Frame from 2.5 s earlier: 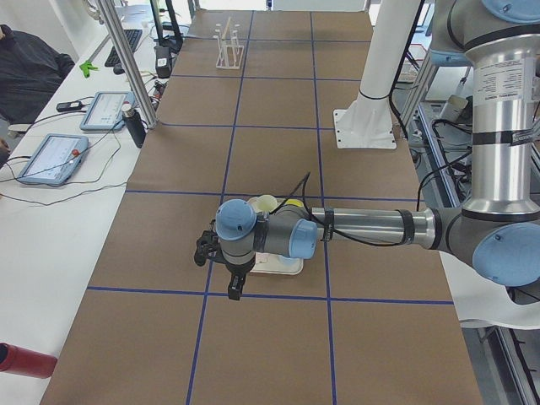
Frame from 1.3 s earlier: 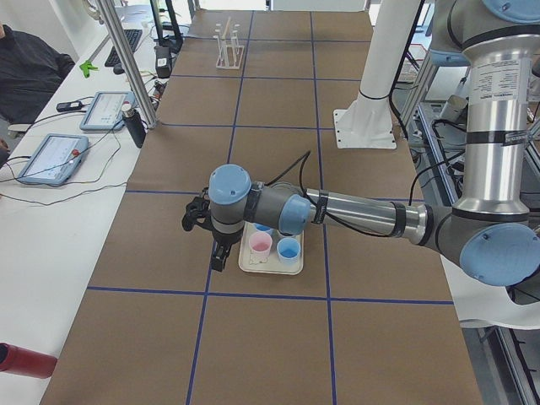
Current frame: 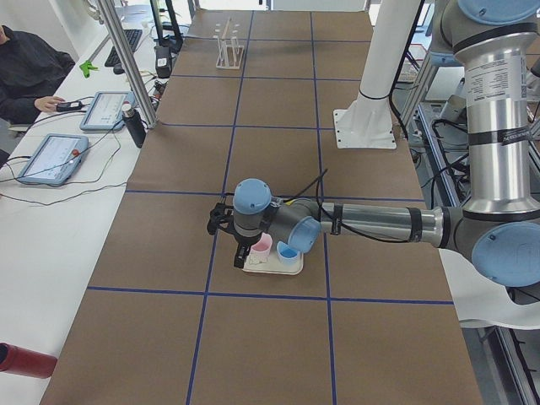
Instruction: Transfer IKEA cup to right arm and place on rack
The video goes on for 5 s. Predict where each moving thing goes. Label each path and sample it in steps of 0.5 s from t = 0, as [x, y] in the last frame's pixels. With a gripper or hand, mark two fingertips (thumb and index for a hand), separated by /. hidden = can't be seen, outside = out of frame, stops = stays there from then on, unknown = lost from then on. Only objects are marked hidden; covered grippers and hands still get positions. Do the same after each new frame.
pink cup: [261, 246] [261, 246] [261, 246] [261, 246] [261, 246] [261, 246] [257, 246] [239, 241] [206, 224] [194, 181] [201, 138]
small black device: [69, 106] [69, 106] [69, 106] [66, 104] [54, 99] [42, 93] [30, 86] [21, 79] [18, 76] [16, 72] [15, 70]
hand on the left: [57, 107]/[65, 101] [59, 108]/[66, 102] [60, 108]/[67, 102] [60, 108]/[66, 102] [49, 103]/[57, 100] [38, 99]/[48, 98] [29, 93]/[38, 92] [22, 86]/[30, 83] [17, 84]/[27, 80] [13, 80]/[25, 74] [12, 76]/[25, 71]
robot's left gripper: [245, 264]/[253, 238] [254, 260]/[260, 235] [256, 258]/[261, 236] [253, 258]/[257, 241] [256, 256]/[260, 242] [259, 251]/[260, 249] [258, 250]/[259, 249] [240, 254]/[240, 253] [205, 233]/[205, 232] [190, 192]/[190, 191] [203, 152]/[203, 152]
robot's right gripper: [261, 6]/[259, 1] [259, 6]/[258, 1] [259, 6]/[258, 1] [259, 7]/[258, 1] [259, 7]/[258, 1] [259, 6]/[258, 1] [259, 6]/[258, 2] [259, 6]/[258, 1] [248, 3]/outside [233, 10]/[234, 5] [227, 34]/[232, 34]

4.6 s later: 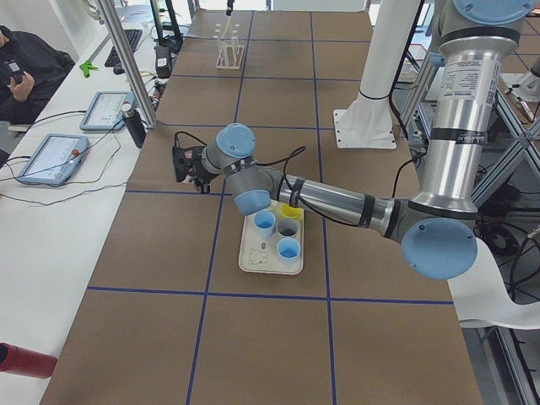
pink cup: [191, 171] [204, 127] [218, 83] [225, 58] [226, 53] [228, 49] [234, 48] [237, 47] [236, 47] [236, 44] [235, 40]
hand on the left: [12, 78]/[24, 73] [11, 76]/[25, 71] [11, 73]/[25, 69] [12, 70]/[26, 67] [13, 67]/[27, 66] stops
robot's left gripper: [191, 183]/[191, 182] [208, 139]/[207, 138] [228, 83]/[228, 82] [232, 64]/[231, 64] [231, 59]/[230, 59] [236, 55]/[236, 54] [242, 51]/[241, 51] [244, 50]/[244, 49] [247, 50]/[244, 47] [251, 47]/[242, 39] [253, 51]/[240, 40]
robot's right gripper: [230, 15]/[232, 11] [227, 37]/[232, 39] [226, 38]/[233, 49] [231, 35]/[238, 51] [233, 34]/[240, 52] [232, 35]/[239, 53] [231, 37]/[238, 55] [231, 37]/[238, 54] [230, 38]/[236, 54] [229, 40]/[234, 53] [227, 33]/[232, 47]

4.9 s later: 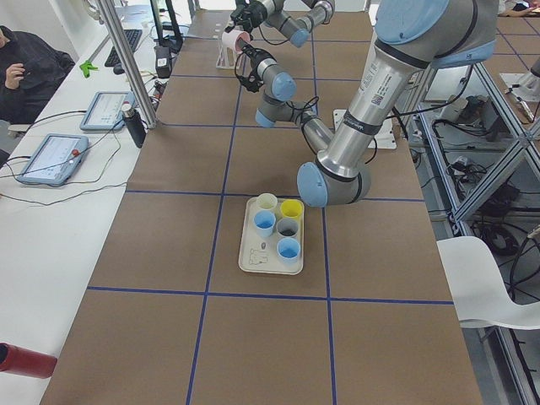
pink cup: [235, 40] [232, 37] [222, 29] [216, 24] hidden hidden hidden hidden [246, 7] [242, 7] [239, 9]
hand on the left: [14, 67]/[24, 66] [12, 62]/[24, 68] [9, 63]/[23, 69] [10, 66]/[24, 71] [16, 70]/[28, 74] [21, 74]/[33, 77] [24, 77]/[35, 79] [21, 79]/[34, 77] [19, 78]/[32, 74] [18, 68]/[26, 65] [14, 61]/[21, 58]
robot's left gripper: [252, 50]/[240, 40] [255, 53]/[239, 40] [255, 54]/[240, 40] [253, 55]/[241, 39] [252, 60]/[243, 41] [252, 62]/[243, 43] [252, 65]/[243, 45] [252, 70]/[243, 50] [251, 71]/[243, 52] [251, 75]/[242, 56] [251, 78]/[242, 59]
robot's right gripper: [228, 34]/[232, 48] [223, 30]/[228, 44] [211, 19]/[216, 33] [208, 13]/[213, 23] [223, 8]/[225, 10] outside outside outside [241, 3]/outside [239, 8]/[243, 1] [233, 13]/[237, 5]

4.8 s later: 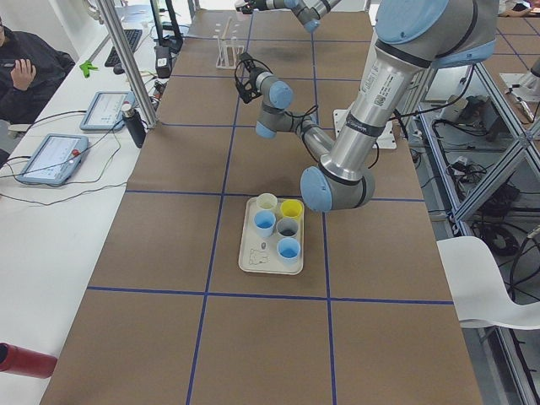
pink cup: [240, 7] [237, 11] [238, 12] [238, 13] [239, 16] [238, 21] [238, 27] stops
robot's left gripper: [251, 77]/[242, 58] [251, 80]/[242, 61] [251, 81]/[242, 62] [251, 81]/[243, 62] [251, 82]/[242, 63] [252, 82]/[243, 63] [248, 90]/[240, 68] [229, 119]/[226, 93] [216, 153]/[217, 127] [203, 184]/[209, 159] [211, 217]/[222, 197]
robot's right gripper: [236, 11]/[240, 3] [232, 14]/[237, 7] [233, 17]/[237, 9] [233, 18]/[237, 10] [233, 19]/[238, 9] [233, 18]/[238, 8] [235, 18]/[238, 10] [240, 22]/[242, 17] [239, 22]/[244, 21] [236, 24]/[242, 27] [233, 24]/[241, 29]

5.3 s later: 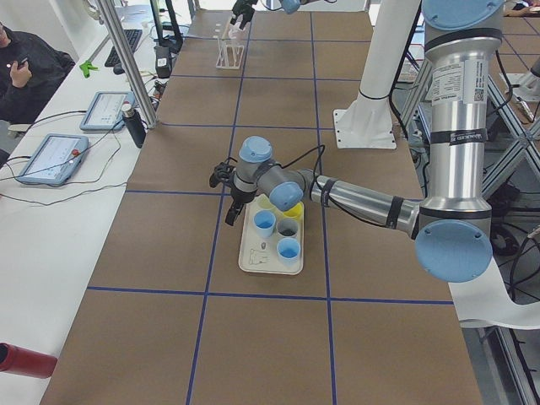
blue cup: [265, 224] [265, 224] [265, 224] [265, 224] [265, 224] [264, 225] [262, 227] [249, 223] [215, 197] [212, 153] [209, 109]
small black device: [21, 65] [21, 65] [21, 65] [22, 65] [23, 65] [23, 65] [24, 65] [25, 65] [26, 66] [31, 66] [35, 66]
hand on the left: [14, 62]/[26, 62] [15, 62]/[26, 62] [15, 62]/[26, 63] [16, 62]/[27, 63] [17, 62]/[28, 63] [17, 62]/[29, 64] [18, 63]/[30, 64] [18, 63]/[31, 65] [18, 63]/[33, 66] [25, 64]/[34, 69] [31, 65]/[34, 71]
hand on the right: outside outside outside outside outside outside outside outside [33, 45]/[28, 49] [36, 53]/[32, 58] [40, 61]/[36, 66]
robot's left gripper: [229, 224]/[241, 205] [245, 231]/[257, 212] [251, 235]/[263, 219] [257, 236]/[266, 222] [260, 234]/[267, 224] [260, 233]/[265, 225] [263, 231]/[263, 231] [245, 236]/[245, 235] [211, 205]/[211, 205] [201, 154]/[201, 153] [212, 117]/[212, 116]

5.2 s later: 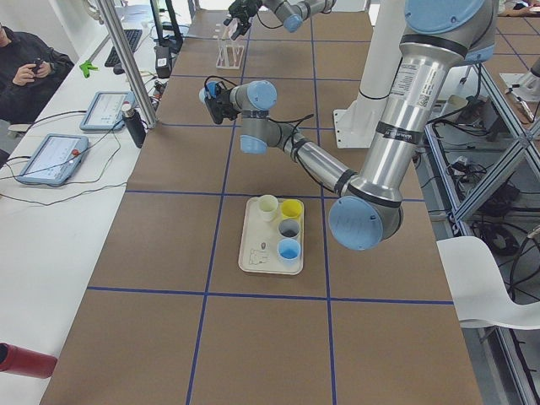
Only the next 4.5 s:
blue cup: [208, 93] [215, 80] [222, 66] [229, 55] [236, 50] [238, 49] stops
hand on the left: [34, 65]/[35, 72] [30, 63]/[33, 69] [26, 60]/[32, 66] [23, 58]/[31, 63] [23, 59]/[30, 63] [24, 60]/[30, 65] [28, 61]/[35, 66] [31, 62]/[39, 66] stops
robot's left gripper: [216, 105]/[216, 104] [221, 87]/[221, 87] [227, 69]/[226, 69] [236, 63]/[235, 63] [242, 57]/[242, 57] [244, 56]/[244, 55] stops
robot's right gripper: [226, 27]/[233, 40] [229, 32]/[236, 48] [231, 37]/[237, 54] stops

